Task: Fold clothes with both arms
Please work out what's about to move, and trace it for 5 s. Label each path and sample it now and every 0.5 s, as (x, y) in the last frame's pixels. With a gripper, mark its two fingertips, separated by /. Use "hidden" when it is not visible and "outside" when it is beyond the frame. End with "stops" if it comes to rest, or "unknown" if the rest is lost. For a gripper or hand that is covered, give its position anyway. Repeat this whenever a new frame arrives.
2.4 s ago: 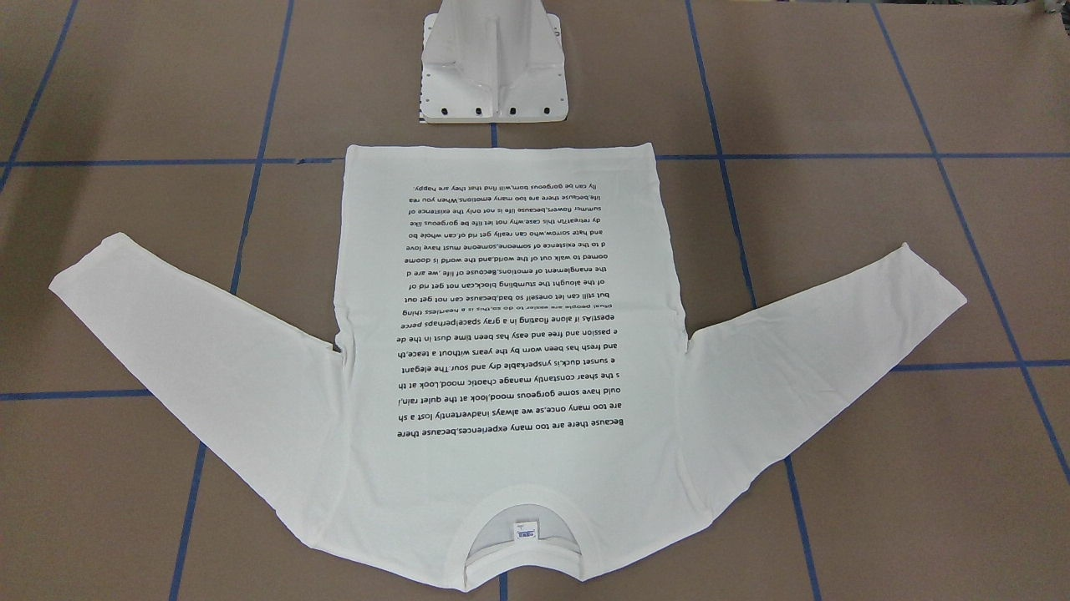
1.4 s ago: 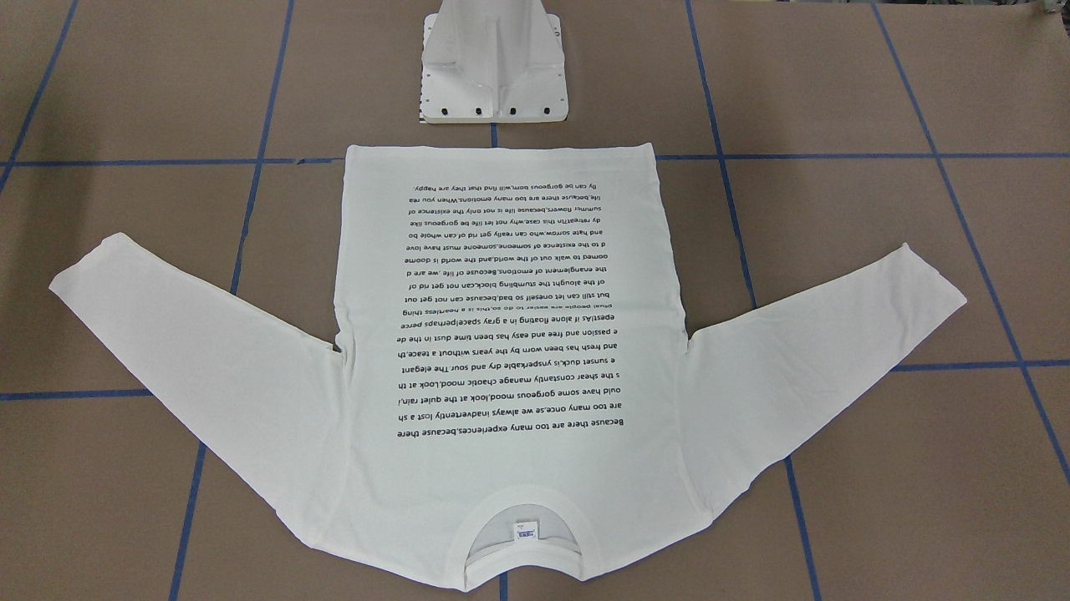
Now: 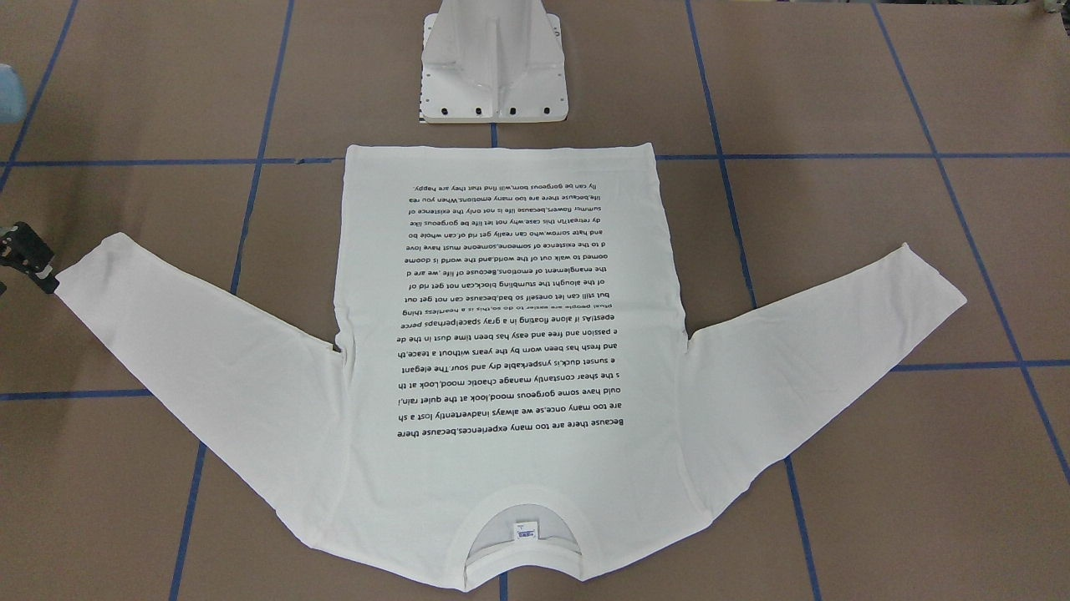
white long-sleeve printed shirt: (508, 369) (508, 369) (508, 369) (508, 369) (508, 369) (507, 369) (506, 368) (506, 367) (520, 369) (535, 372) (551, 374)
robot's right gripper: (52, 289)/outside (79, 289)/(34, 293) (85, 283)/(43, 286) (84, 280)/(46, 283) (82, 281)/(52, 283) (74, 282)/(68, 282) (61, 272)/(59, 273) (85, 269)/(84, 269) (220, 293)/(218, 293) (373, 333)/(371, 333) (544, 344)/(543, 344)

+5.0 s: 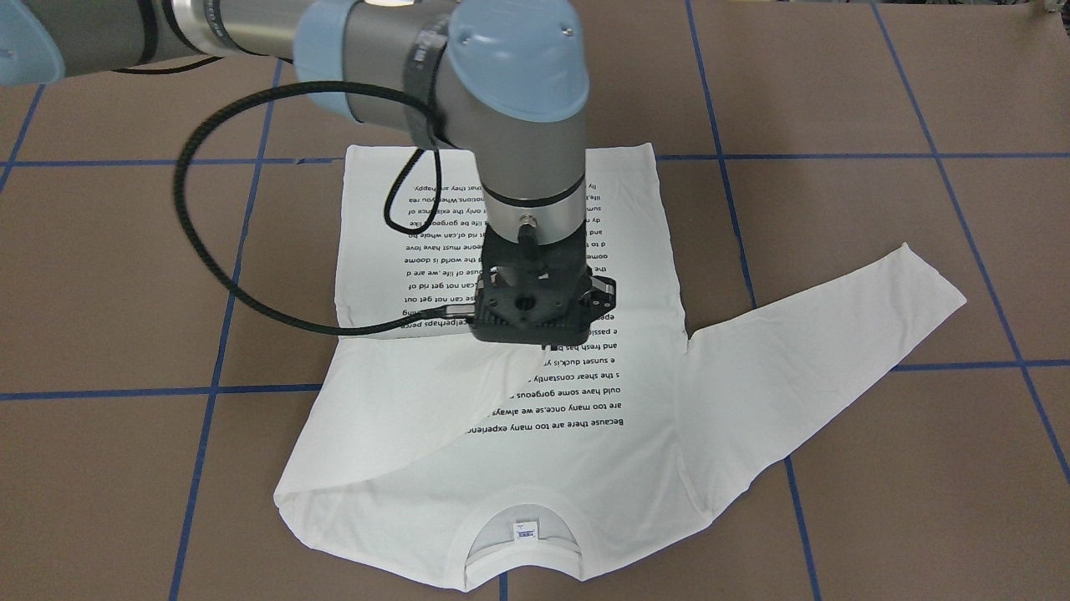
robot's left gripper: outside outside outside outside outside outside (1053, 261)/(981, 226) (1003, 281)/(942, 247) (954, 271)/(905, 236) (938, 259)/(894, 225) (927, 258)/(892, 229)
robot's right gripper: (549, 343)/(548, 343) (625, 331)/(624, 331) (661, 329)/(657, 329) (715, 325)/(656, 322) (638, 375)/(553, 363) (352, 443)/(260, 441) (76, 397)/outside outside outside outside outside

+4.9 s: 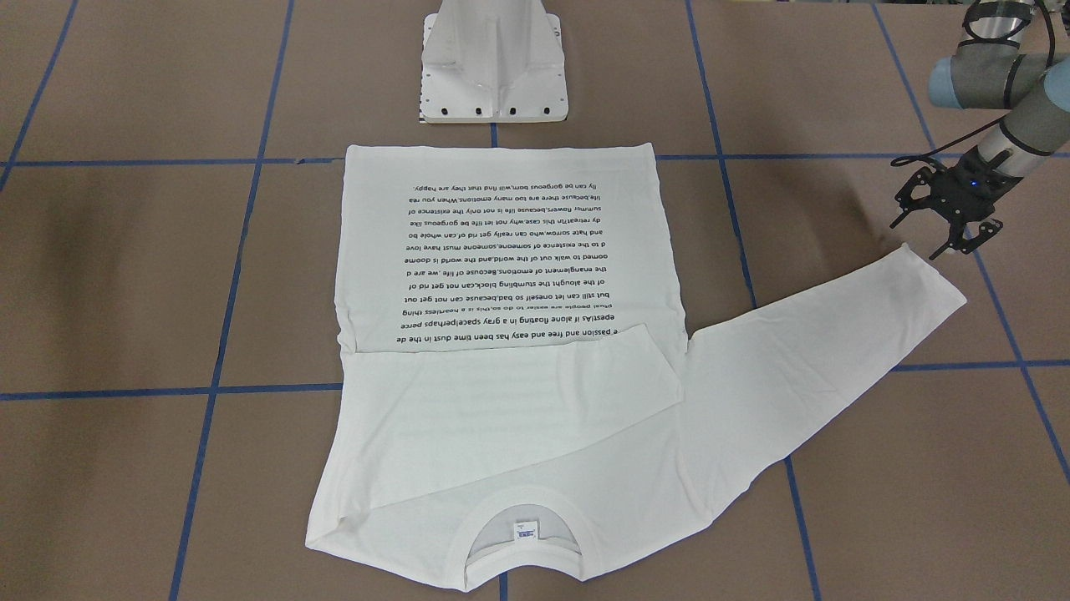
white long-sleeve printed shirt: (560, 374) (560, 374) (560, 374) (560, 374) (560, 374) (552, 375) (545, 377) (534, 376) (520, 372) stops
robot's left gripper: (931, 258)/(892, 226) (918, 258)/(890, 235) (915, 261)/(888, 238) (906, 257)/(892, 246) (898, 261)/(897, 260) (907, 303)/(906, 302) (886, 361)/(885, 360) (743, 386)/(742, 385) (491, 369)/(490, 369) (419, 334)/(417, 334) (400, 309)/(399, 308)

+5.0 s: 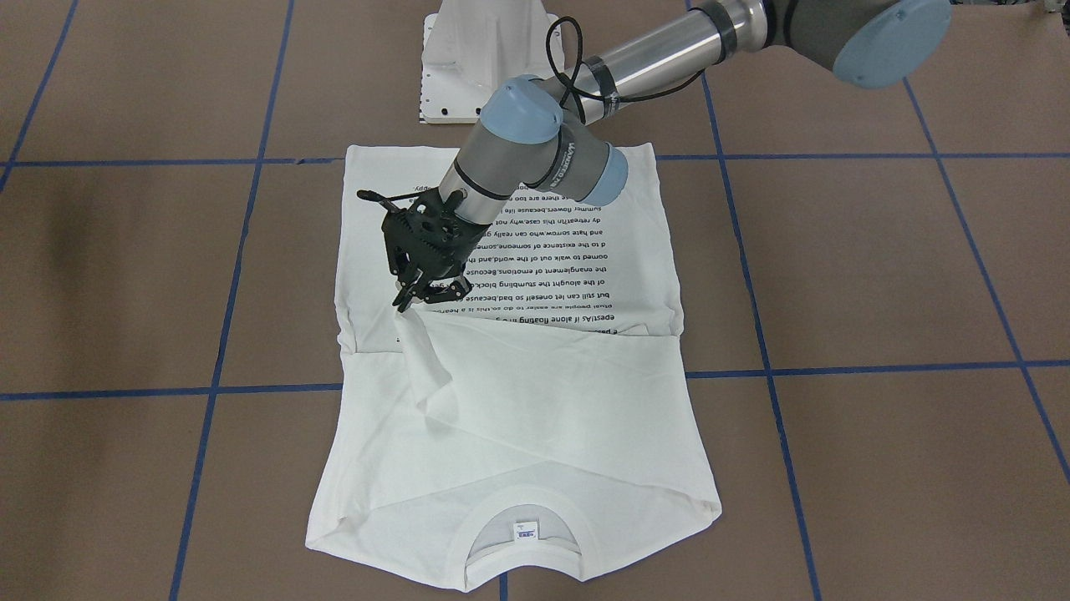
robot's left gripper: (400, 308)/(399, 307) (414, 307)/(374, 276) (470, 321)/(418, 275) (575, 344)/(521, 297) (695, 333)/(632, 282) (729, 311)/(661, 258) (737, 269)/(667, 215) (748, 250)/(679, 197) stops
robot's right gripper: outside outside outside (19, 300)/outside (148, 318)/(69, 332) (287, 352)/(217, 360) (399, 373)/(339, 374) (450, 385)/(395, 383) (442, 383)/(389, 382) (428, 383)/(376, 382) (441, 383)/(389, 382)

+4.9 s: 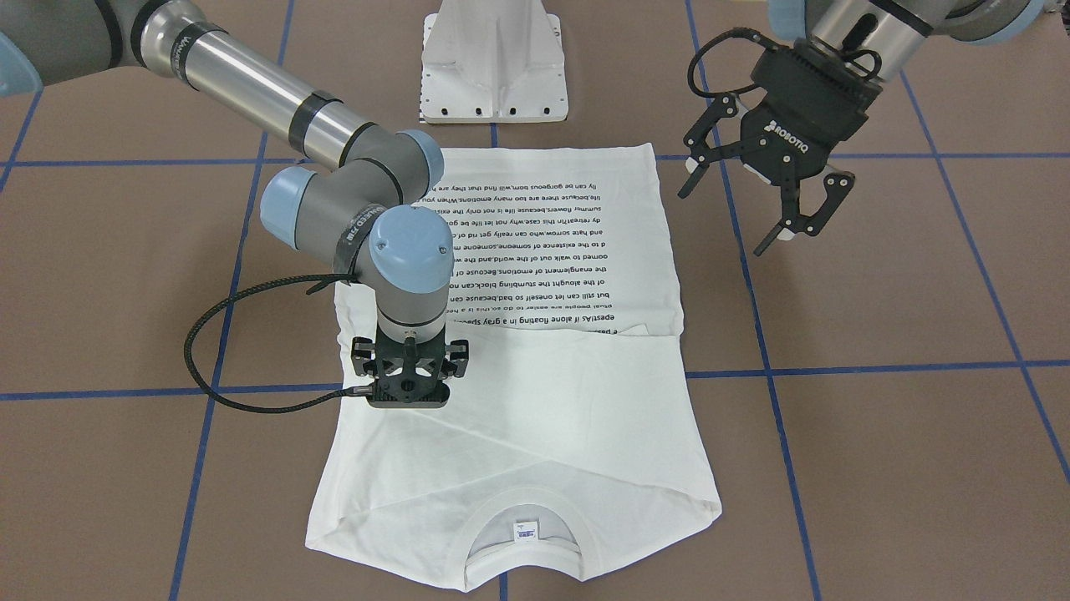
robot's left gripper: (754, 251)/(685, 199) (756, 251)/(687, 199) (756, 251)/(687, 199) (756, 251)/(687, 199) (756, 251)/(688, 199) (758, 252)/(689, 200) (762, 256)/(694, 205) (760, 258)/(693, 208) (758, 256)/(691, 206) (762, 250)/(695, 201) (784, 193)/(718, 150)
robot's right gripper: (437, 383)/(385, 383) (445, 383)/(408, 382) (446, 377)/(419, 377) (445, 376)/(418, 376) (436, 377)/(420, 377) (425, 379)/(424, 379) (388, 370)/(388, 370) (366, 365)/(365, 365) (379, 369)/(342, 371) (382, 332)/(315, 341) (342, 239)/(280, 243)

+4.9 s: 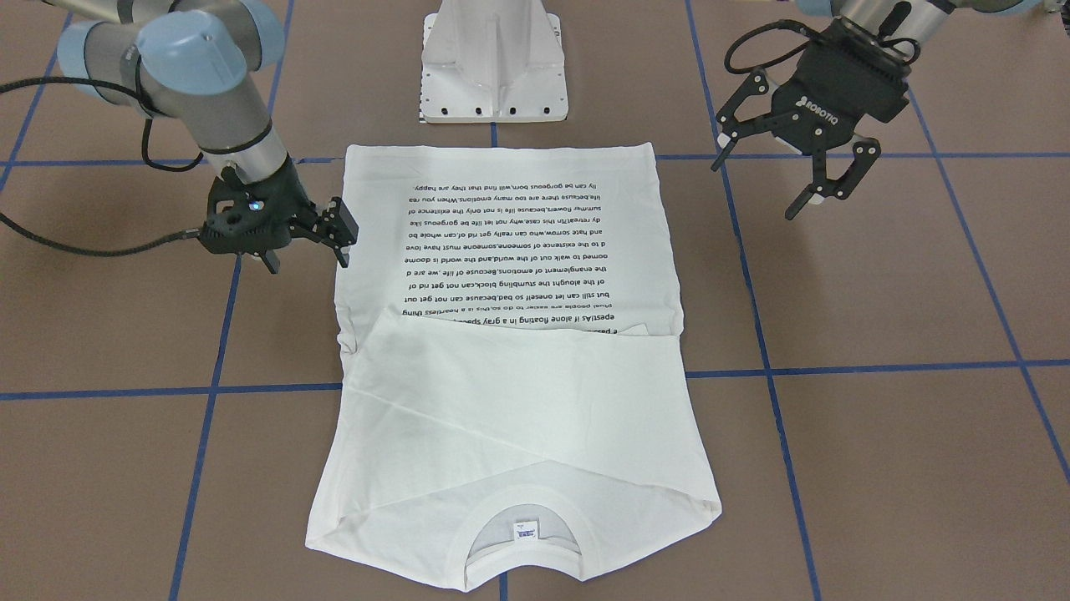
robot's left gripper: (784, 214)/(716, 170) (744, 150)/(684, 114) (678, 143)/(627, 122) (660, 164)/(615, 147) (660, 170)/(617, 154) (653, 165)/(615, 152) (651, 162)/(617, 149) (633, 157)/(628, 156) (623, 144)/(622, 143) (610, 119)/(608, 118) (606, 116)/(605, 115)
robot's right gripper: (345, 263)/(281, 269) (350, 180)/(292, 183) (349, 151)/(291, 155) (350, 150)/(293, 153) (350, 150)/(293, 154) (350, 151)/(293, 154) (350, 151)/(293, 154) (350, 151)/(292, 154) (341, 154)/(287, 162) (346, 157)/(299, 162) (360, 157)/(328, 159)

